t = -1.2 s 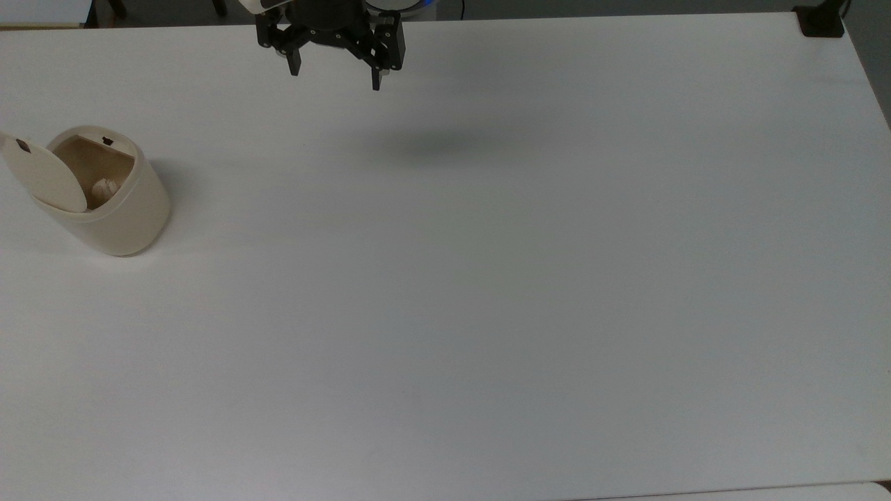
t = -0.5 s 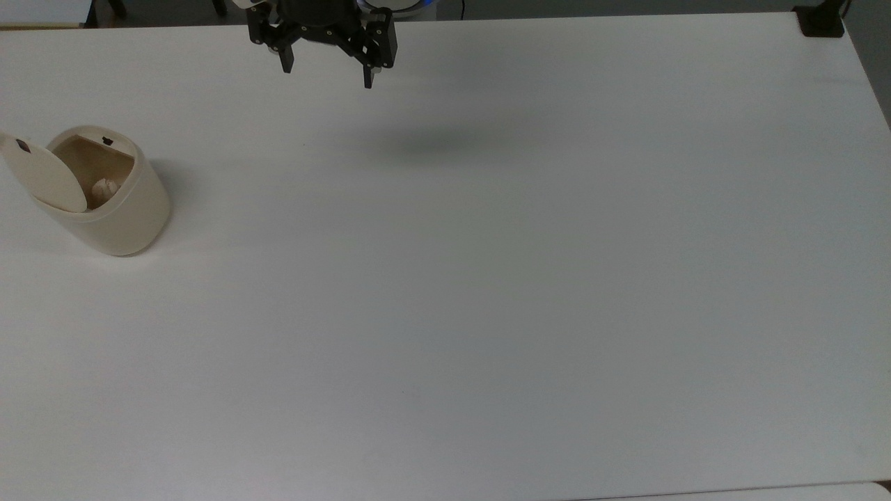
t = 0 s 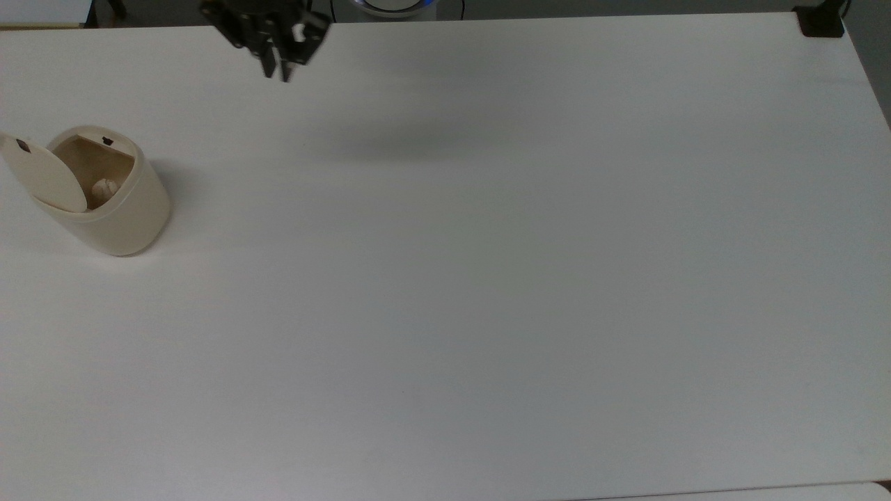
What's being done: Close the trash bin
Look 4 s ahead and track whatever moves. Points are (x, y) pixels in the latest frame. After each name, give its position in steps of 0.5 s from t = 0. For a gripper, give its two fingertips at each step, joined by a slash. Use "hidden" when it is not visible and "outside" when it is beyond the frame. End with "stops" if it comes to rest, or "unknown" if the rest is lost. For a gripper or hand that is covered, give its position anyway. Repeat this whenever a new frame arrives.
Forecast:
beige trash bin lid: (43, 173) (43, 173) (43, 173) (43, 173) (43, 172) (61, 168) (80, 170) stops
gripper: (273, 74)/(293, 78) (138, 93)/(142, 95) (102, 137)/(102, 137) (13, 141)/(14, 141) outside (58, 156)/(58, 156) (81, 158)/(81, 158) (85, 161)/(86, 161) (87, 135)/(99, 141)

